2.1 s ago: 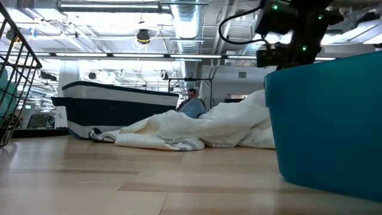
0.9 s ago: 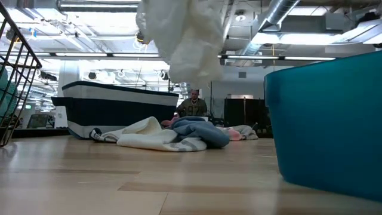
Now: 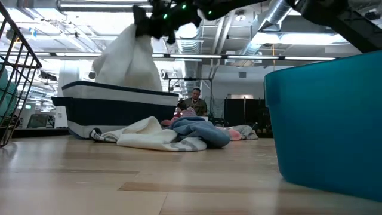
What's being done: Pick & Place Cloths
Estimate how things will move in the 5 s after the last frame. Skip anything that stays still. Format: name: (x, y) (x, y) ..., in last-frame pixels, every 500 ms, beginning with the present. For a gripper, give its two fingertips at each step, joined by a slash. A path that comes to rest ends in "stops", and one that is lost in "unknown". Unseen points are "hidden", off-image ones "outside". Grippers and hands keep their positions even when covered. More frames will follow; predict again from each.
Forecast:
large white cloth: (127, 75) (126, 86) (125, 90) (124, 93) (122, 101) stops
gray and pink sock: (208, 130) (208, 130) (208, 130) (208, 130) (208, 130) (208, 130) (208, 130) (208, 130) (209, 128) (217, 105) (243, 36)
robot's left gripper: outside outside outside (144, 67)/(144, 67) (130, 108)/(130, 108) (137, 66)/(138, 65) outside outside stops
robot's right gripper: (135, 37)/(135, 37) (133, 70)/(138, 72) outside outside outside outside (237, 23)/(241, 28) (222, 98)/(227, 99) (224, 134)/(231, 131) (229, 107)/(229, 107) (249, 10)/(249, 10)

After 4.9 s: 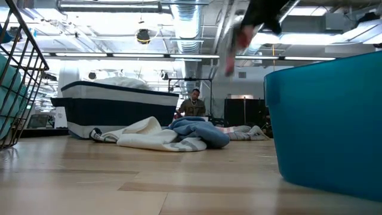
gray and pink sock: (236, 44) (280, 19) (351, 34) hidden hidden hidden hidden hidden hidden hidden hidden
robot's right gripper: (241, 29)/(241, 29) outside outside outside (281, 24)/(291, 44) (240, 80)/(259, 84) (229, 107)/(247, 111) (230, 122)/(247, 125) (238, 126)/(249, 125) (224, 98)/(230, 98) (231, 116)/(235, 115)

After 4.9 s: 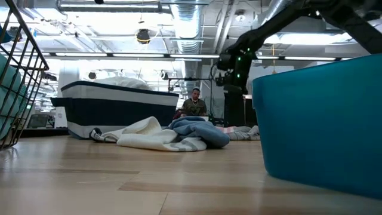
gray and pink sock: (230, 131) (230, 131) (230, 131) (230, 131) (230, 131) (230, 131) (230, 131) (229, 130) (226, 122) (212, 111) (198, 100)
robot's right gripper: (230, 112)/(234, 110) (235, 125)/(238, 124) (238, 122)/(238, 122) (231, 118)/(232, 116) (232, 123)/(233, 122) (238, 127)/(239, 127) (242, 128)/(242, 128) (239, 127)/(239, 127) (225, 107)/(225, 107) (198, 95)/(198, 95) (191, 72)/(191, 72)

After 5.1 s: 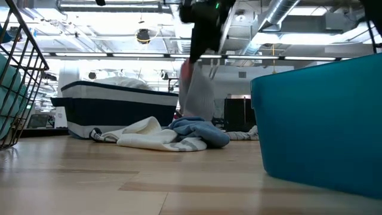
gray and pink sock: (196, 97) (232, 53) (281, 33) (339, 44) (367, 57) (370, 69) stops
blue sock: (199, 131) (199, 131) (199, 131) (199, 131) (199, 131) (199, 131) (199, 131) (199, 131) (199, 131) (197, 131) (191, 127)
robot's right gripper: (193, 60)/(193, 60) outside outside outside outside outside outside/(345, 23) (243, 54)/(243, 59) (213, 80)/(225, 86) (195, 124)/(211, 127) (181, 120)/(182, 120)

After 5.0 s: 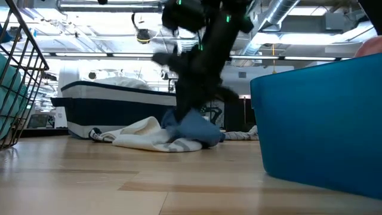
blue sock: (191, 127) (215, 70) (301, 42) hidden hidden hidden hidden hidden hidden hidden hidden
cream sock: (147, 136) (147, 136) (147, 136) (147, 136) (147, 136) (147, 136) (147, 136) (147, 136) (147, 135) (147, 107) (148, 59)
robot's left gripper: outside outside outside outside outside outside (152, 7)/outside (155, 120)/(143, 117) (145, 149)/(135, 152) (154, 90)/(154, 90) outside
robot's right gripper: (181, 120)/(182, 120) (208, 7)/(208, 7) outside outside outside (374, 73)/outside outside outside outside outside outside

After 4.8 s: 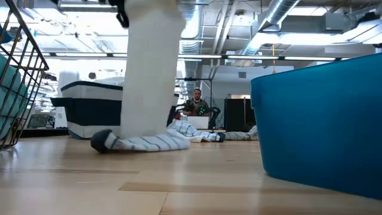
cream sock: (150, 67) (144, 48) (132, 51) (198, 21) (349, 30) (366, 36) hidden hidden hidden hidden hidden
white striped sock: (143, 142) (152, 143) stops
robot's left gripper: outside outside outside outside outside outside outside outside outside (171, 65)/(155, 48) (173, 119)/(158, 116)
robot's right gripper: outside/(231, 2) outside outside outside outside outside outside outside (353, 28)/(367, 54) outside/(357, 17) outside/(352, 16)

